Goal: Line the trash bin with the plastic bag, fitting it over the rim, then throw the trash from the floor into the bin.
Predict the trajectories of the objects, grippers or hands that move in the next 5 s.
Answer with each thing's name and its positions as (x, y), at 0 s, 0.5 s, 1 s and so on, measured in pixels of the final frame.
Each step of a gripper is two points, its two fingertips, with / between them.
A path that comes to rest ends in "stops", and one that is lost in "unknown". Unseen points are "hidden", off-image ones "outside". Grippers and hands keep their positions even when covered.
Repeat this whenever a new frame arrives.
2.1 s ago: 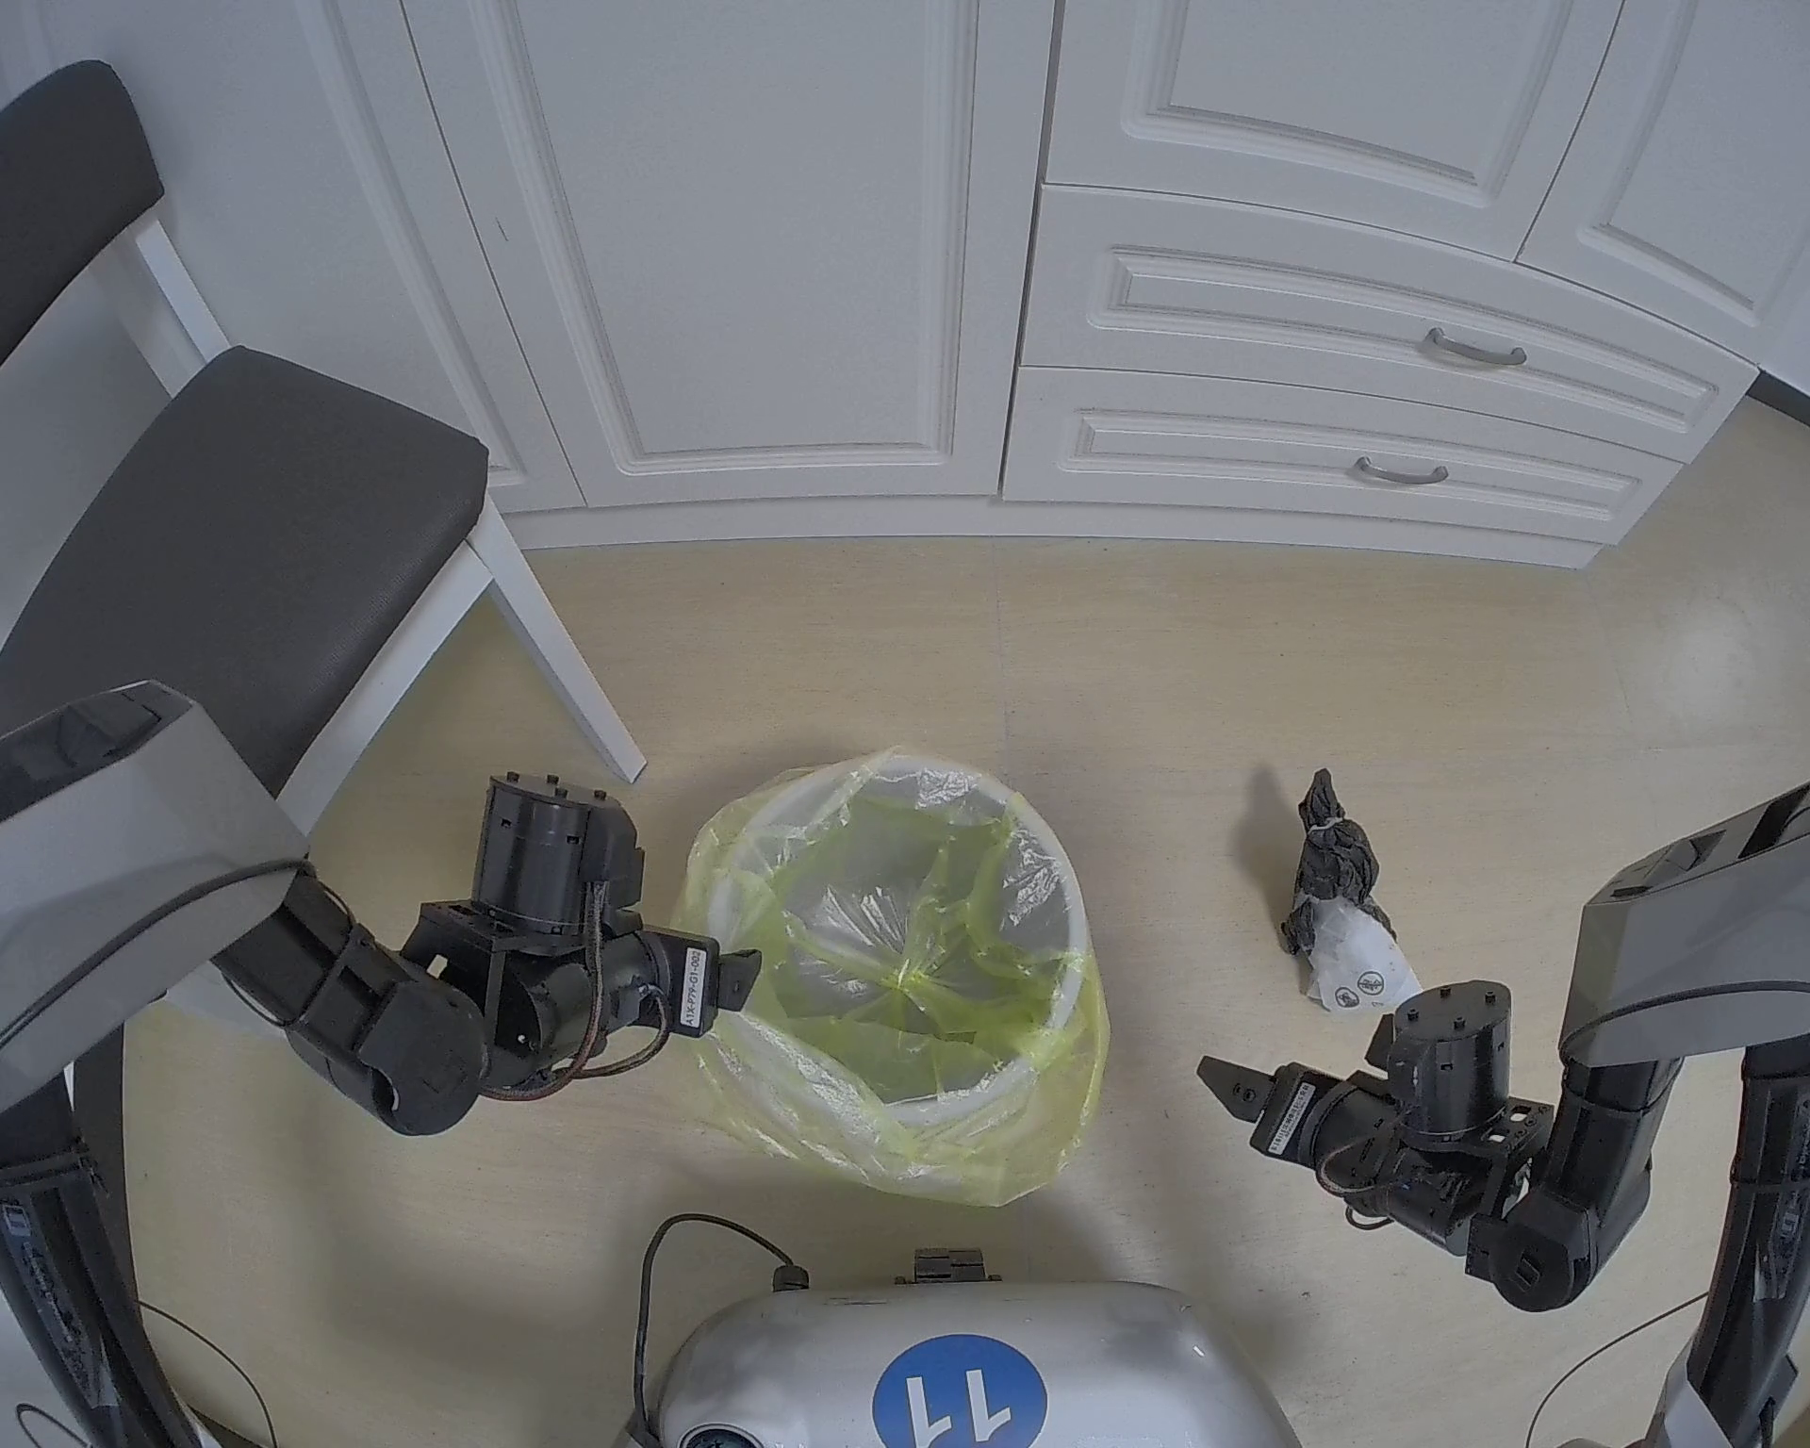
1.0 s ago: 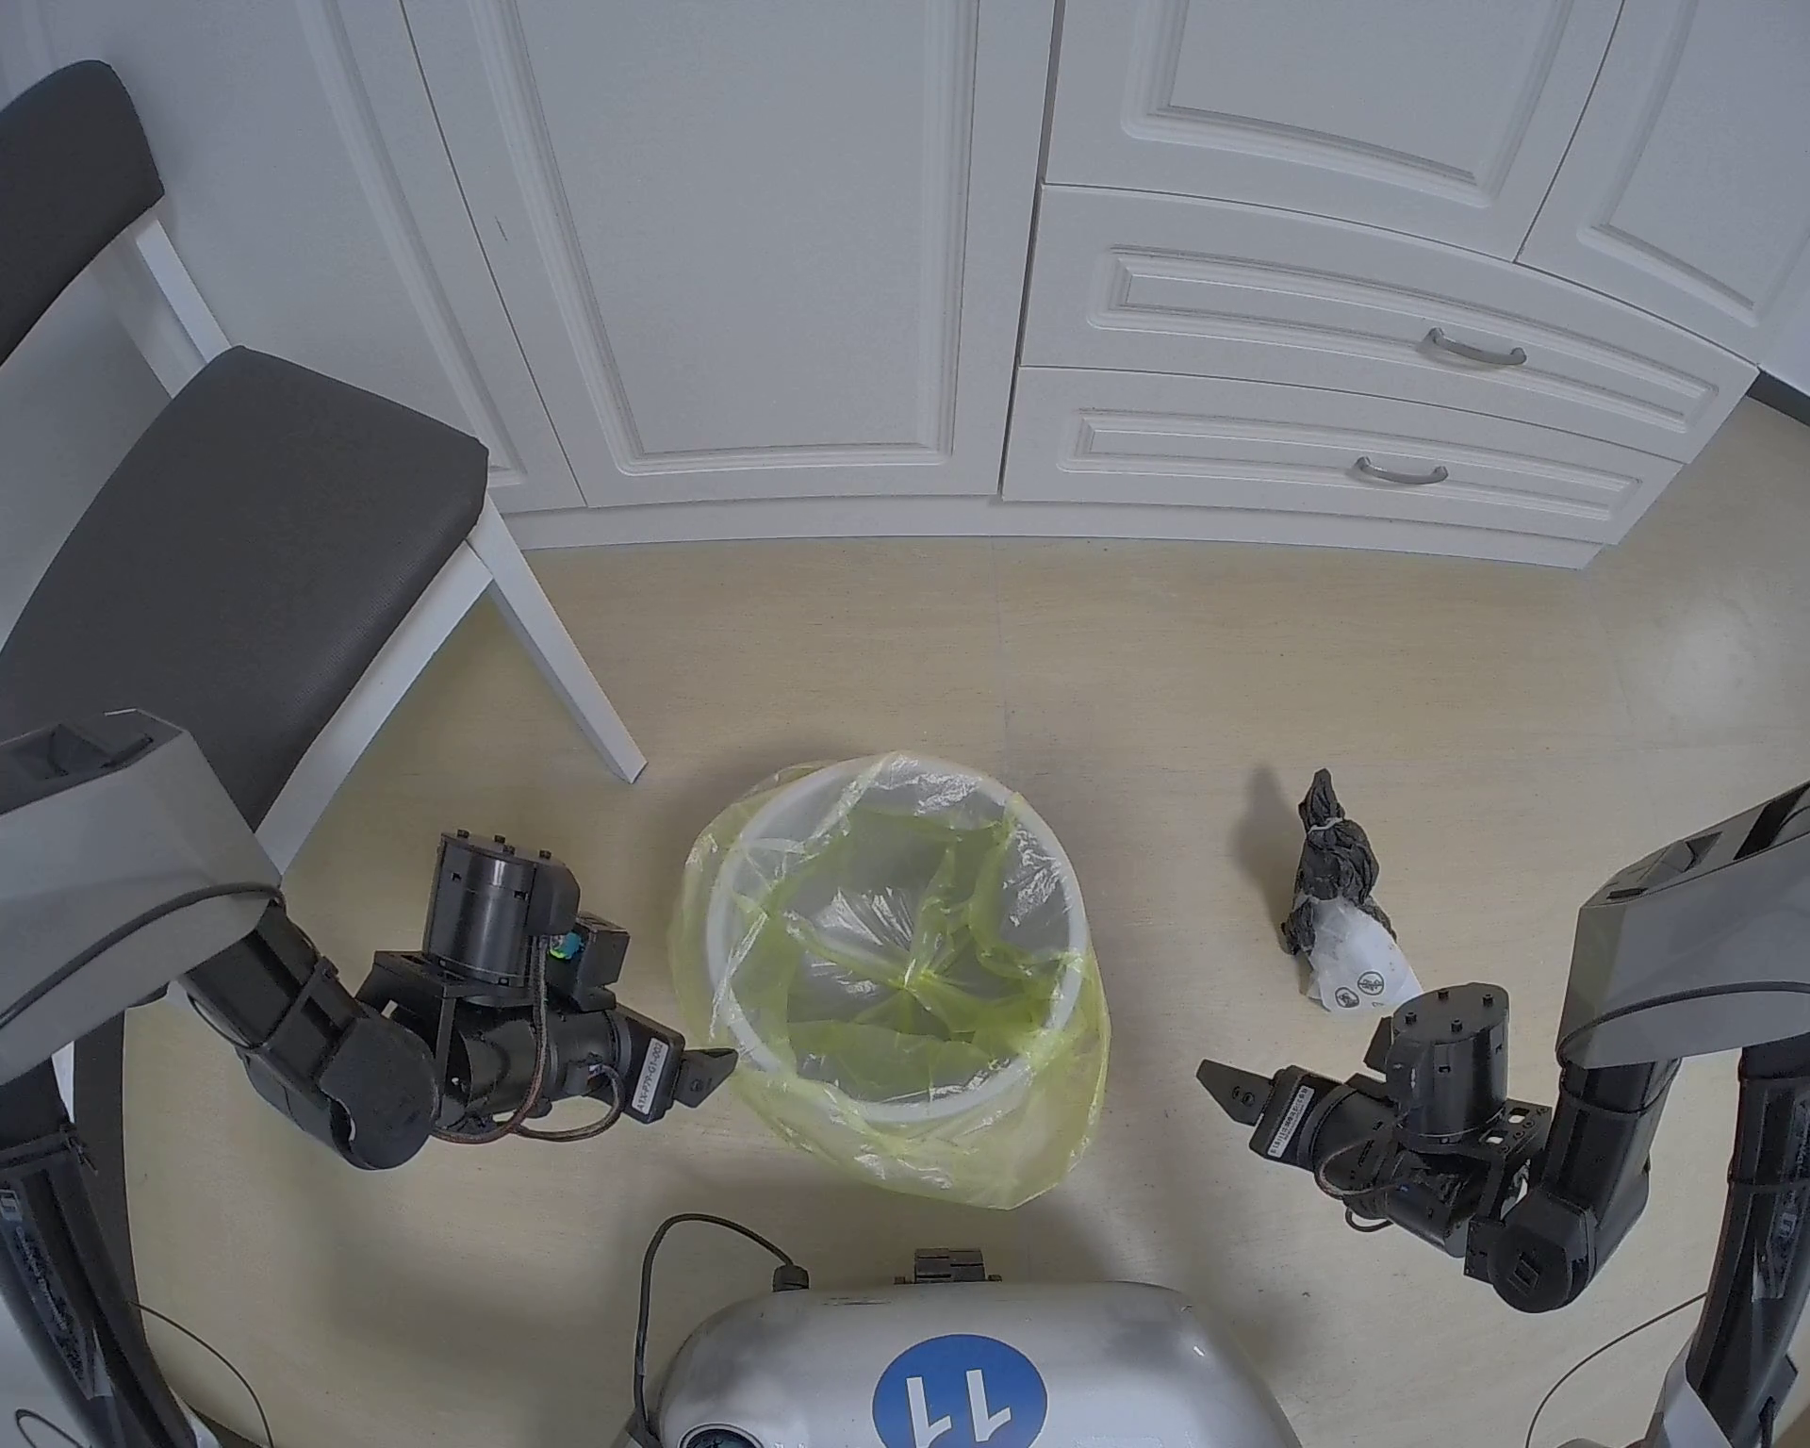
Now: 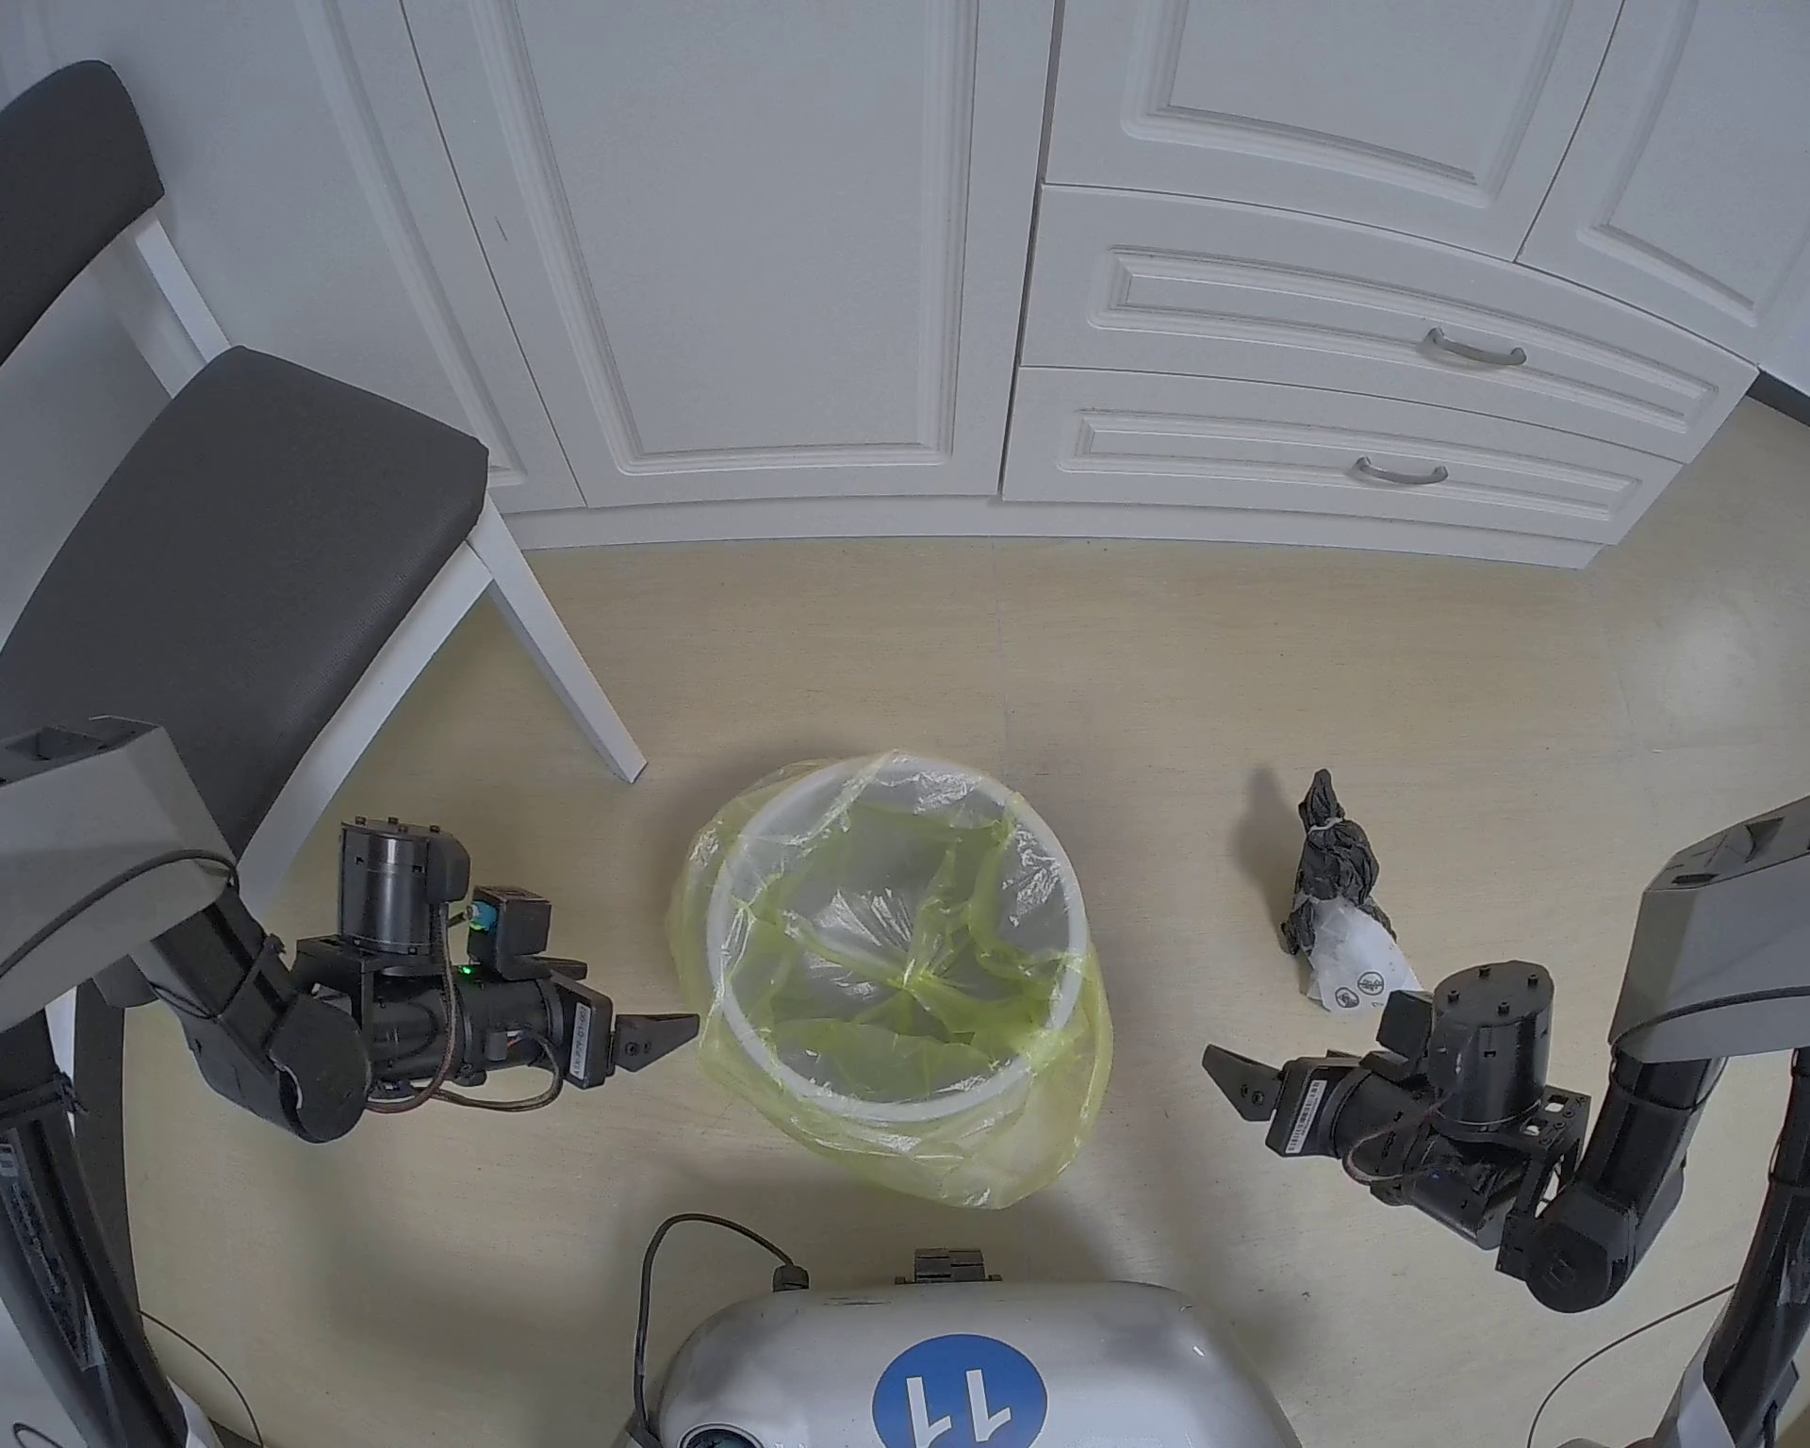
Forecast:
robot's left gripper: (586, 975)/(693, 1024) (548, 1008)/(655, 1052) (473, 1003)/(588, 1052) (437, 995)/(557, 1035) (435, 975)/(562, 1015) (469, 1017)/(595, 1040) (514, 1042)/(629, 1029) (575, 1005)/(684, 978) (625, 933)/(723, 913) (608, 942)/(706, 928) (577, 934)/(681, 943)
robot's right gripper: (1217, 1067)/(1331, 1071) (1170, 941)/(1280, 923) (1116, 1029)/(1205, 1024) (1085, 1045)/(1167, 1037) (1068, 1003)/(1147, 1010) (1084, 1001)/(1159, 1009) (1087, 1016)/(1162, 1029) stops

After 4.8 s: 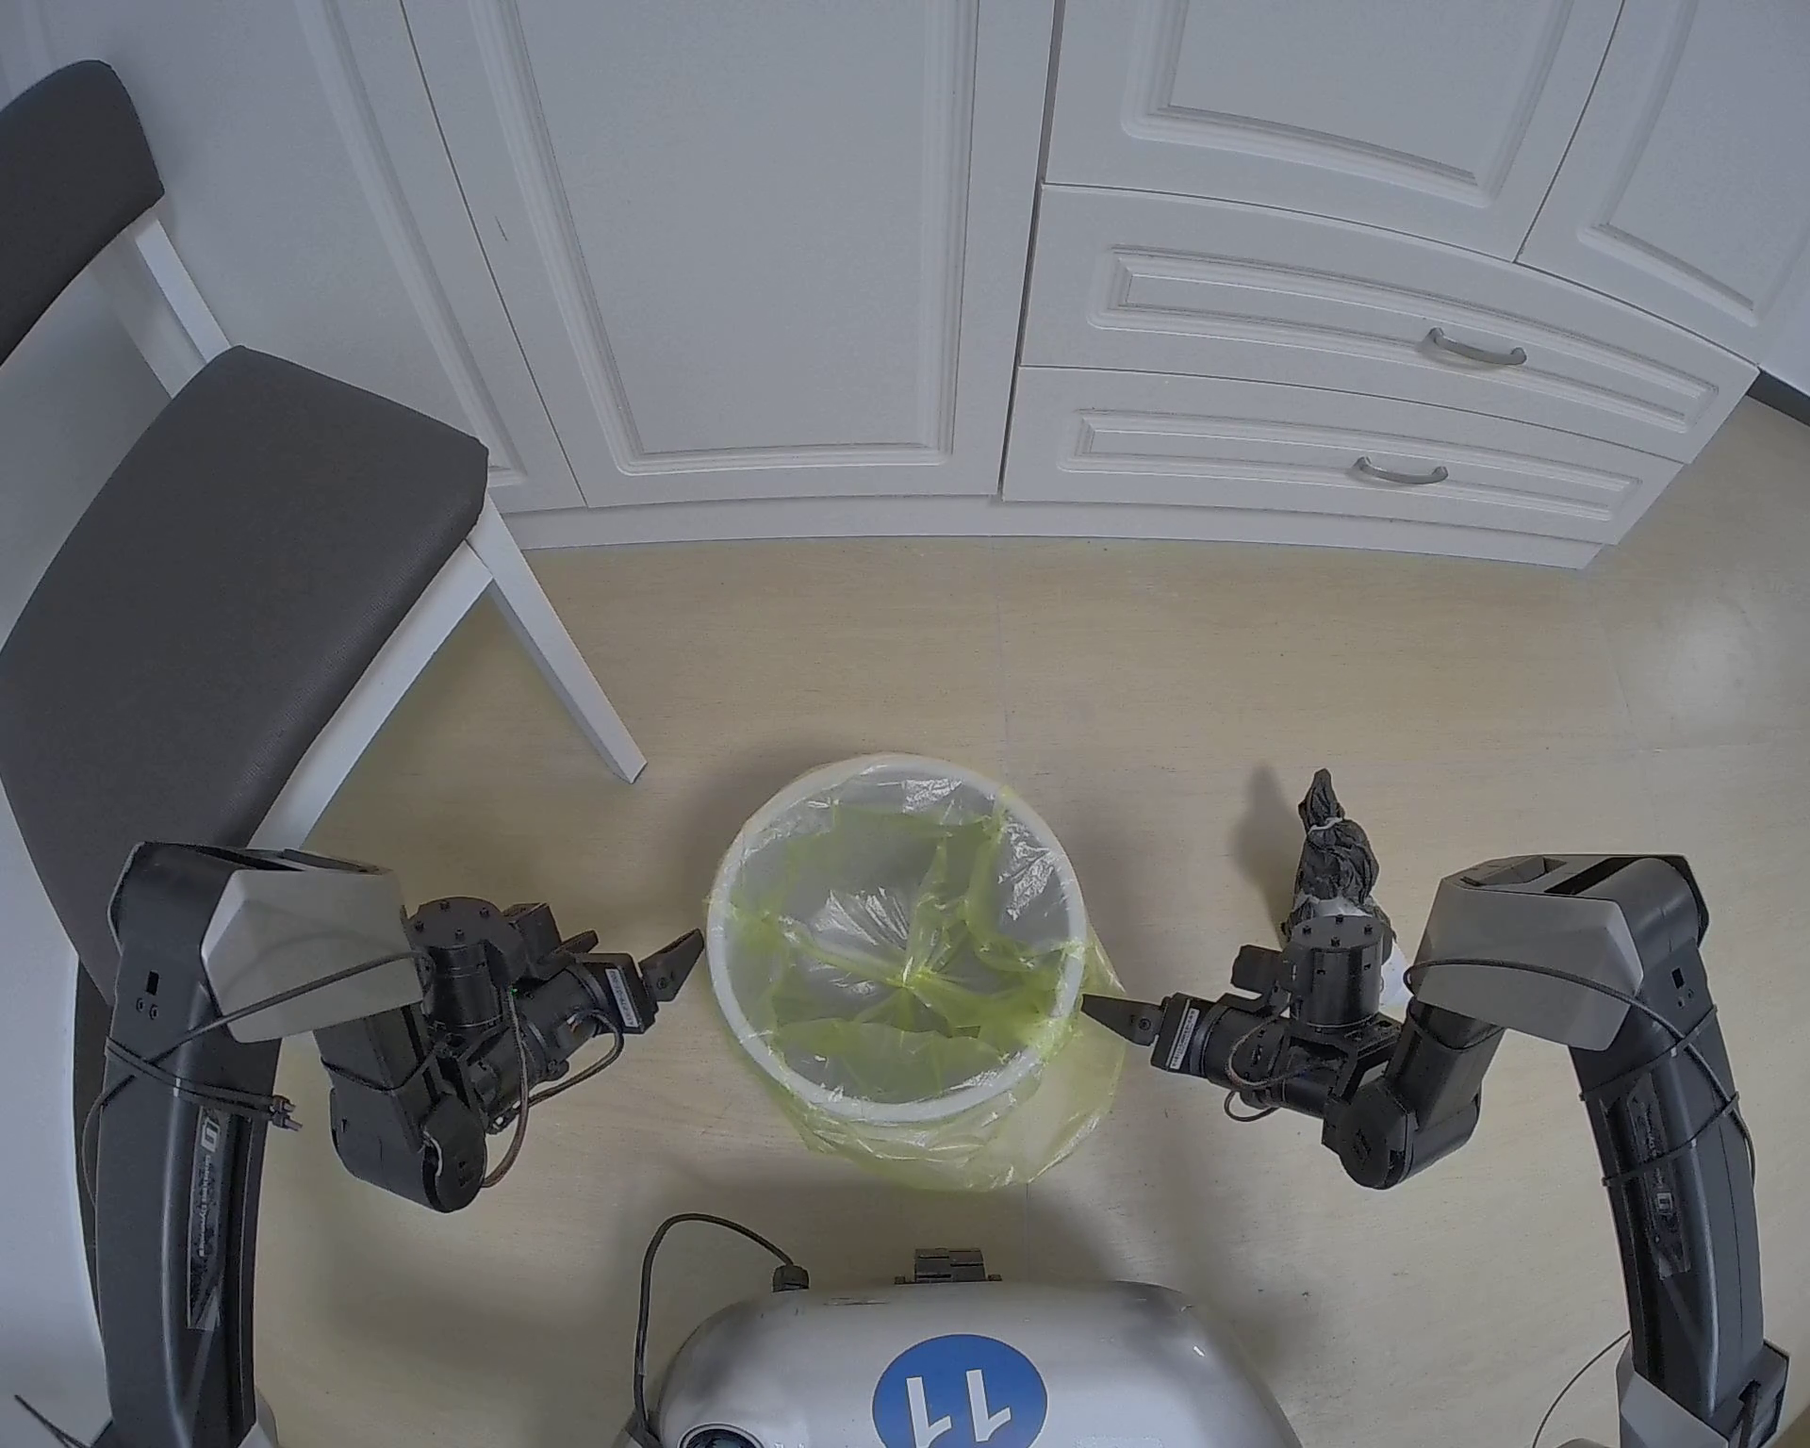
yellow translucent plastic bag: (911, 970) (911, 970) (922, 961) (945, 947) (946, 947) (945, 947) (922, 954) (894, 962) stops
robot's left gripper: (597, 941)/(697, 938) (545, 921)/(652, 936) (517, 880)/(633, 907) (472, 790)/(599, 823) (434, 752)/(569, 796) (427, 746)/(567, 802) (436, 753)/(577, 812) (477, 783)/(619, 850) (470, 766)/(608, 818) (455, 740)/(596, 794) (319, 632)/(488, 686)
robot's right gripper: (1086, 1012)/(1163, 1028) (1091, 1009)/(1172, 1026) (1137, 1005)/(1240, 986) (1281, 877)/(1397, 833) (1365, 858)/(1486, 791) (1201, 955)/(1312, 906) (1096, 931)/(1194, 906) (1037, 930)/(1127, 919) (1167, 847)/(1219, 864) (1179, 808)/(1237, 815) (1219, 716)/(1331, 690)

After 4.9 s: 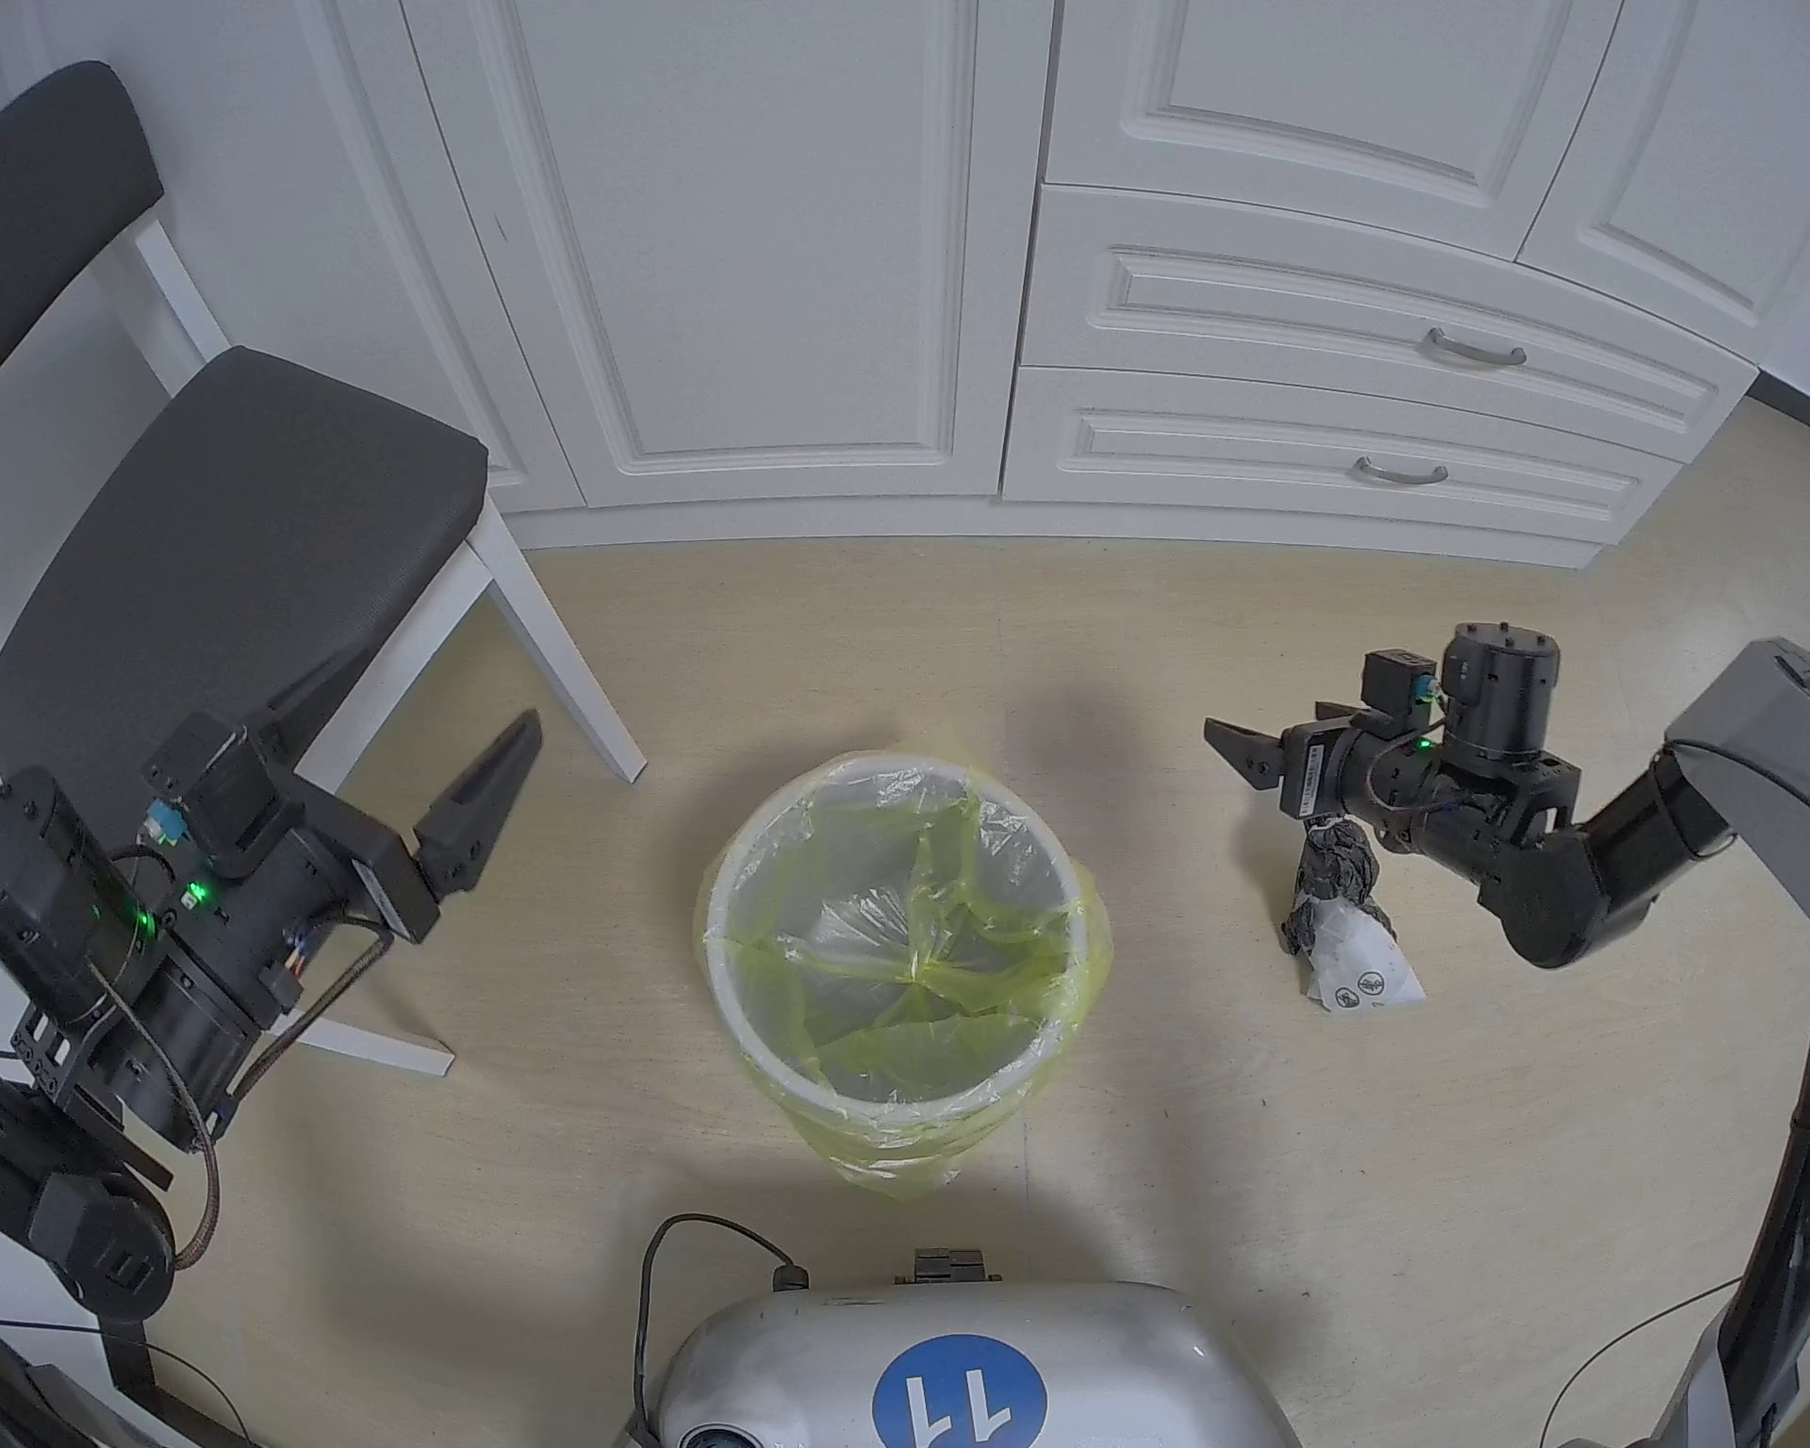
crumpled black and white trash: (1343, 905) (1343, 905) (1343, 905) (1343, 905) (1343, 905) (1330, 911) (1317, 916) (1304, 922) (1310, 927) (1316, 932) (1326, 908)
robot's left gripper: (363, 656)/(525, 721) (178, 531)/(351, 539) (82, 479)/(244, 463) (63, 476)/(223, 461) (62, 481)/(221, 467) (68, 492)/(226, 480) (82, 507)/(241, 500) (89, 514)/(248, 509) stops
robot's right gripper: (1210, 734)/(1315, 717) (1288, 678)/(1424, 621) (1318, 808)/(1425, 773) (1343, 825)/(1429, 841) (1333, 875)/(1409, 897) (1292, 883)/(1367, 895) (1265, 905)/(1342, 914) (1254, 915)/(1333, 924) (1262, 922)/(1329, 930) (1293, 932)/(1323, 935) (1324, 921)/(1356, 912)

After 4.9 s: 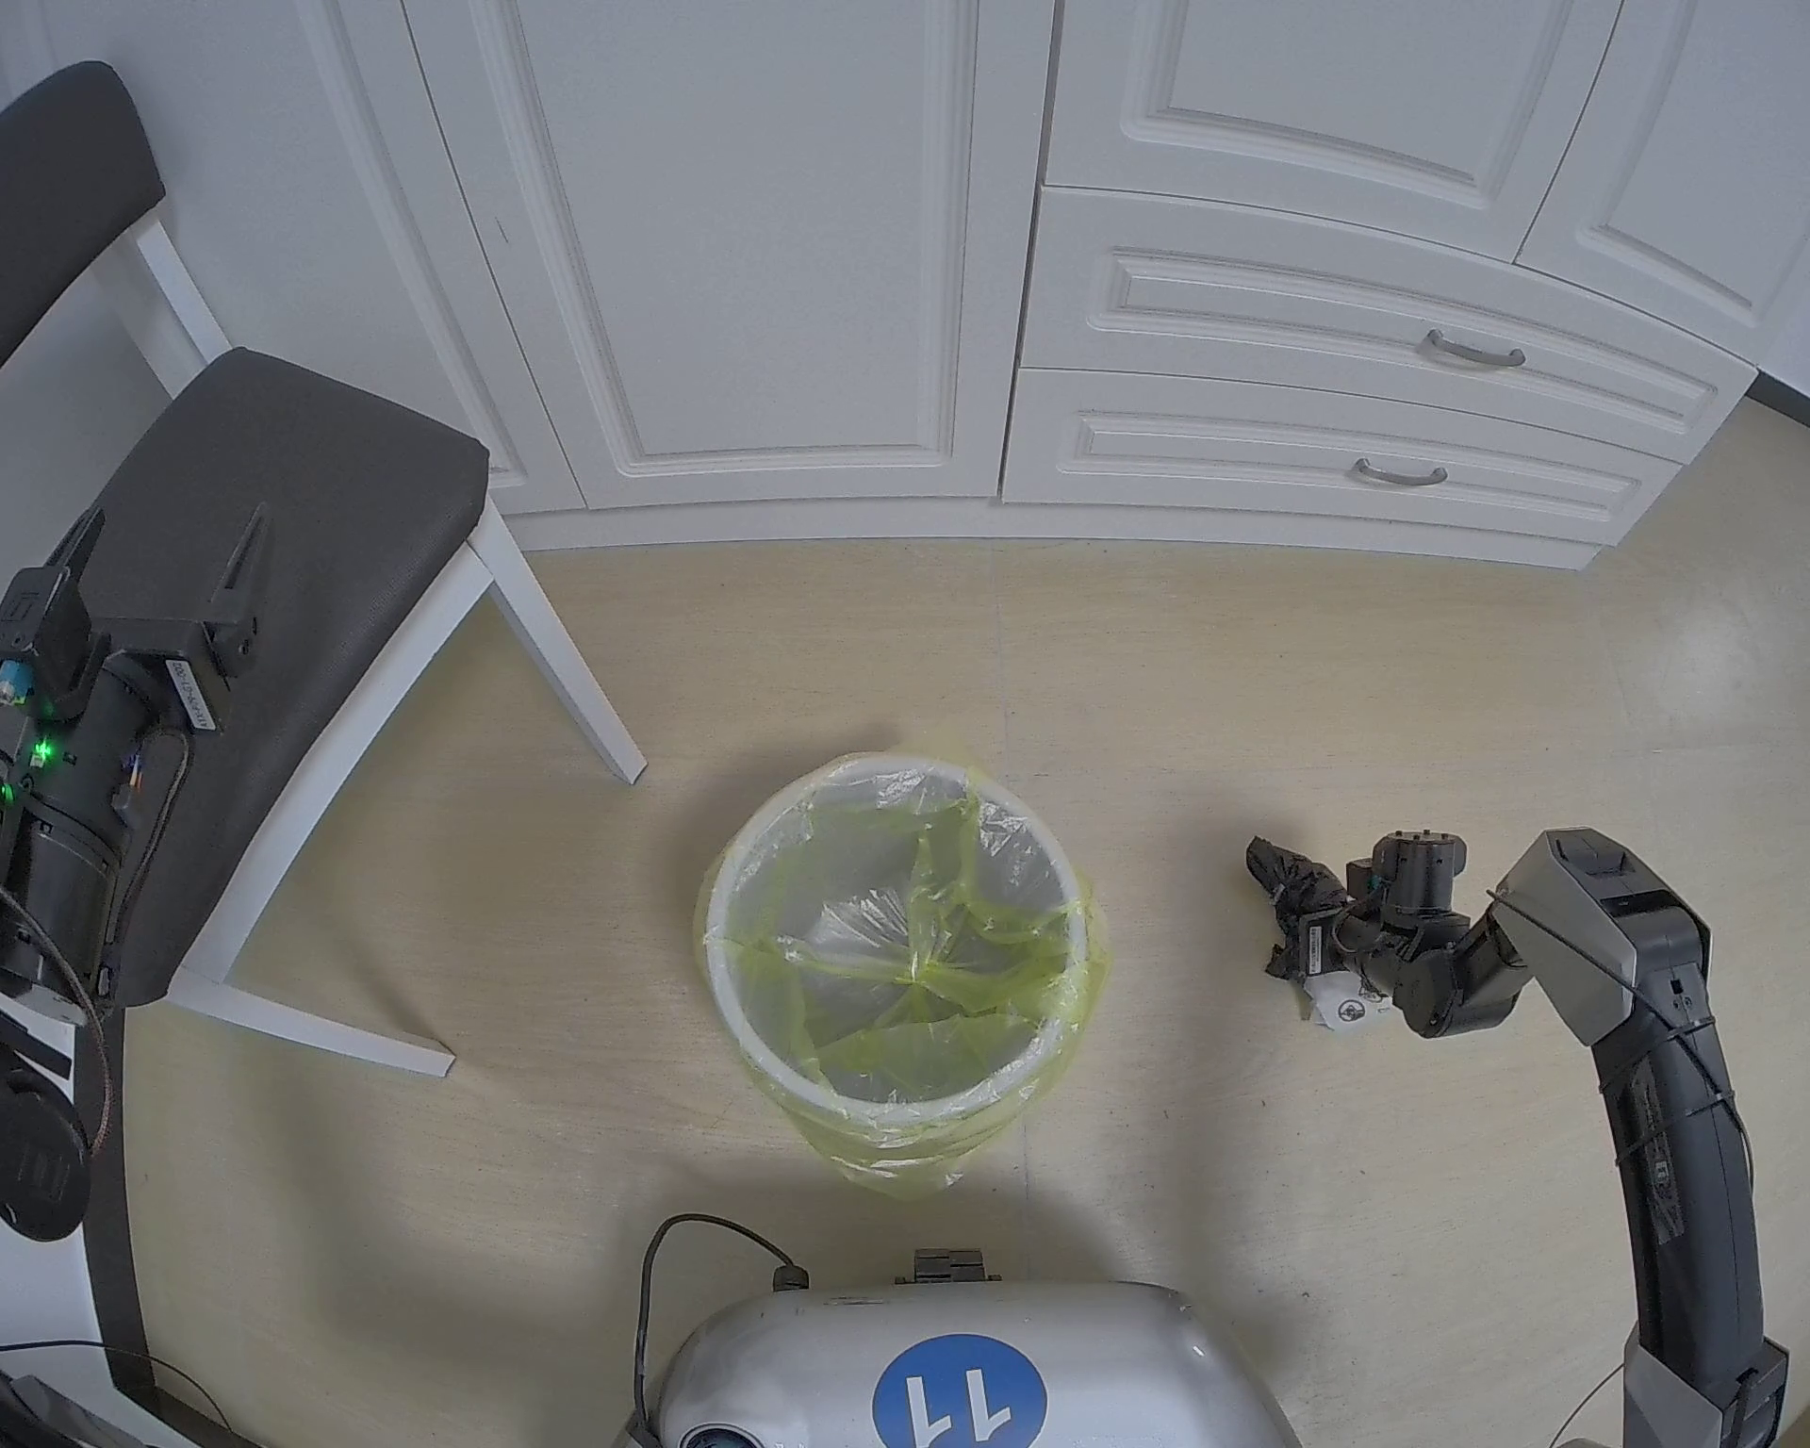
crumpled black and white trash: (1321, 936) (1348, 796) (1375, 655) (1365, 553) (1203, 603) (1025, 694) (879, 823) (890, 878) (890, 909) (883, 926) (881, 936)
robot's left gripper: (99, 521)/(258, 519) (91, 513)/(250, 508) (79, 494)/(238, 487) (83, 481)/(244, 477) (102, 474)/(268, 477) (89, 459)/(261, 474) (134, 515)/(313, 566) (235, 583)/(397, 599) (192, 596)/(345, 600) (171, 595)/(322, 598) (168, 603)/(319, 607)
robot's right gripper: (1314, 926)/(1346, 920) (1326, 871)/(1350, 862) (1339, 666)/(1364, 663) (1390, 488)/(1417, 494) (1251, 507)/(1280, 513) (1000, 650)/(1032, 652) (861, 791)/(891, 791) (876, 828)/(900, 827) (879, 892)/(902, 891) (825, 893)/(937, 884) (816, 877)/(932, 866)

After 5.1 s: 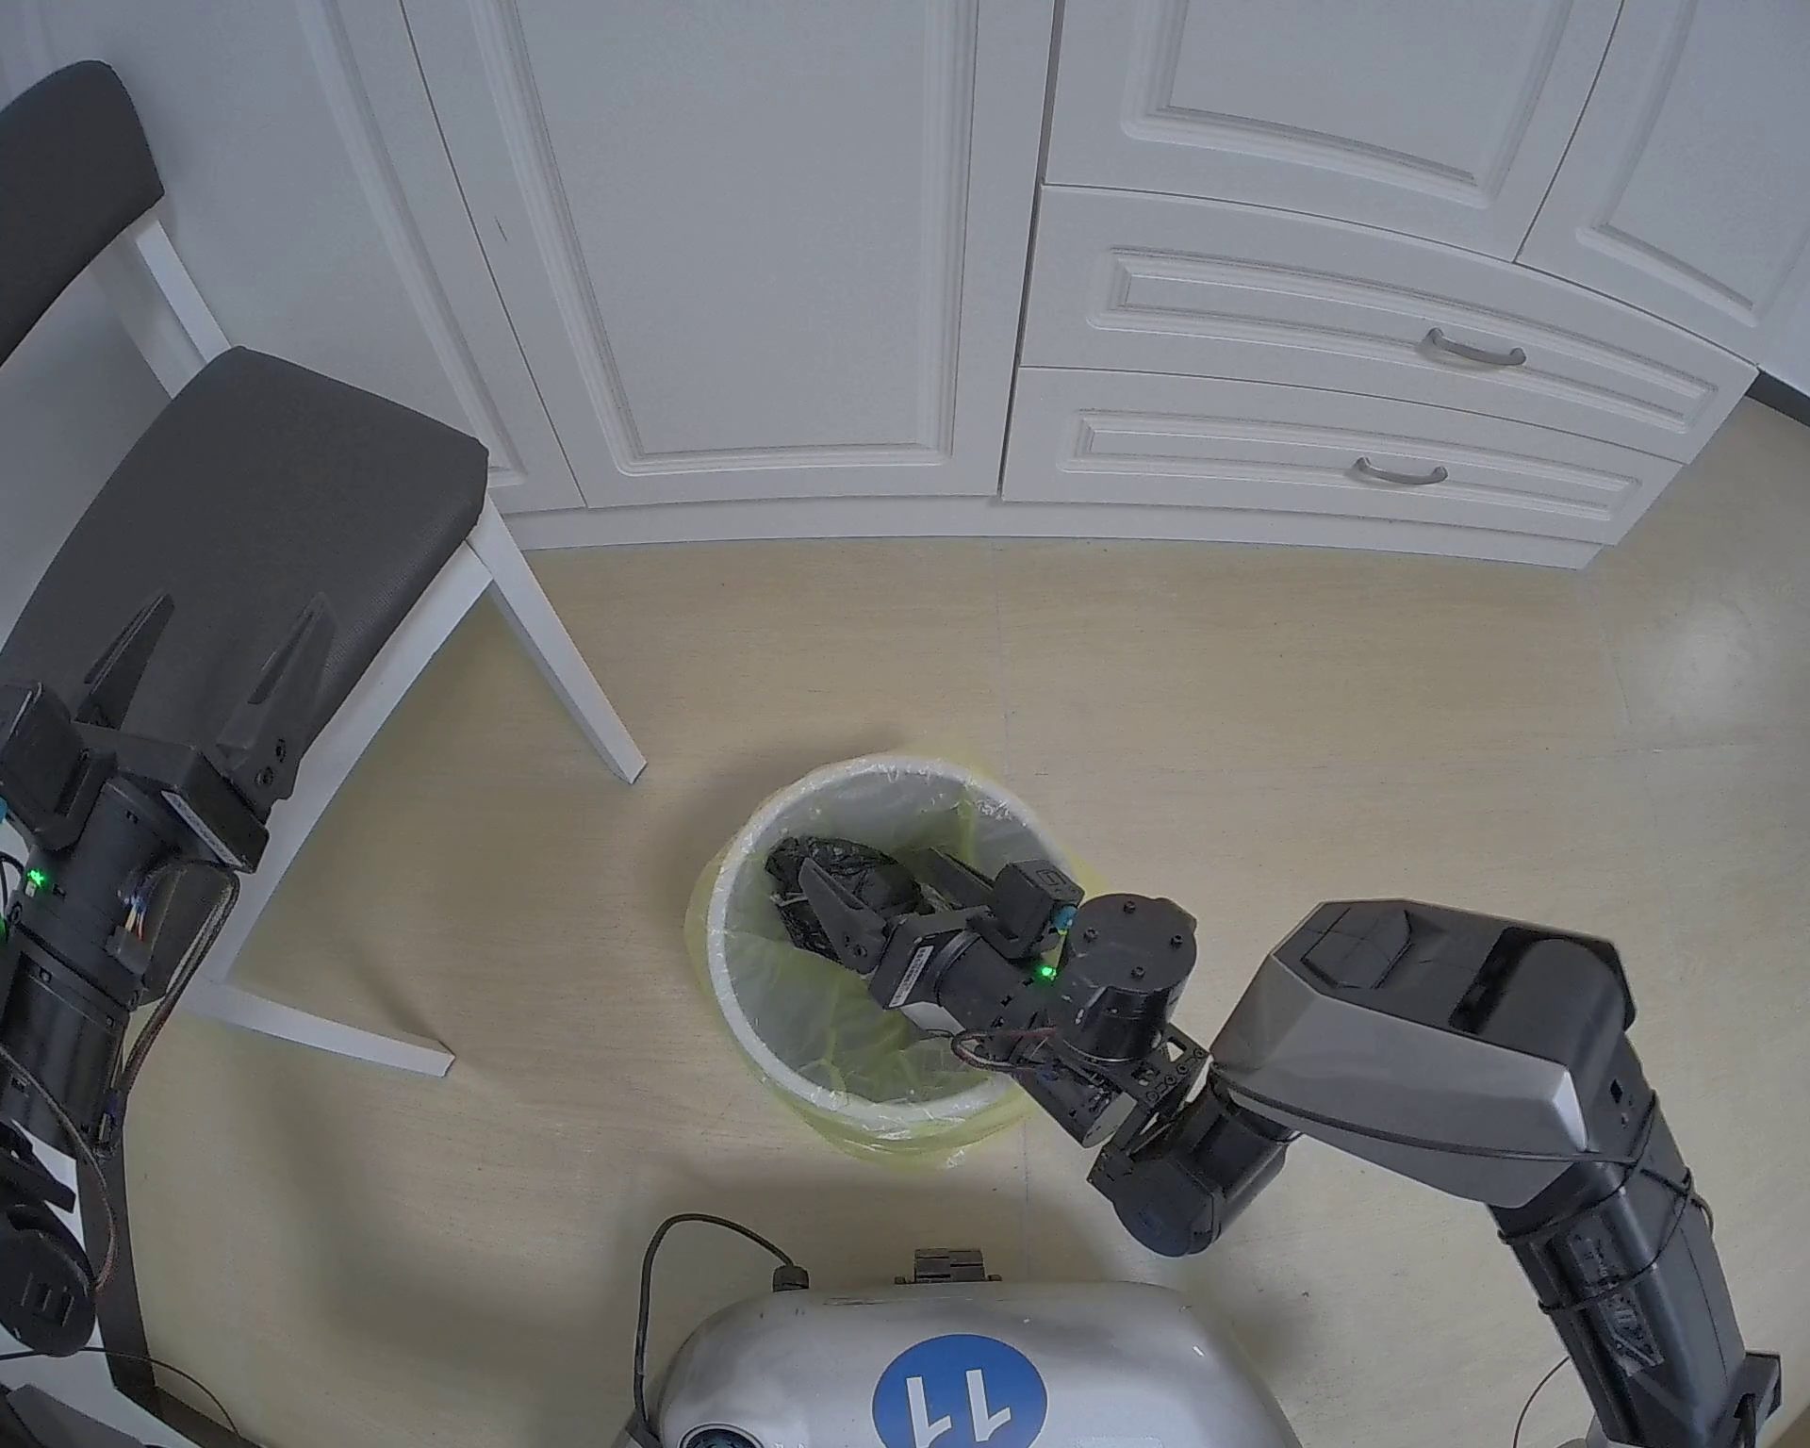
robot's left gripper: (168, 608)/(319, 612) (156, 738)/(307, 759) (140, 774)/(290, 787) (206, 785)/(337, 784) (146, 736)/(294, 762) (2, 667)/(140, 682) outside outside outside outside outside/(78, 1181)
robot's right gripper: (809, 874)/(928, 861) (885, 872)/(1023, 817) (1185, 932)/(1312, 857) (1360, 934)/(1486, 922) (1529, 850)/(1650, 849) (1714, 677)/outside outside outside outside outside outside

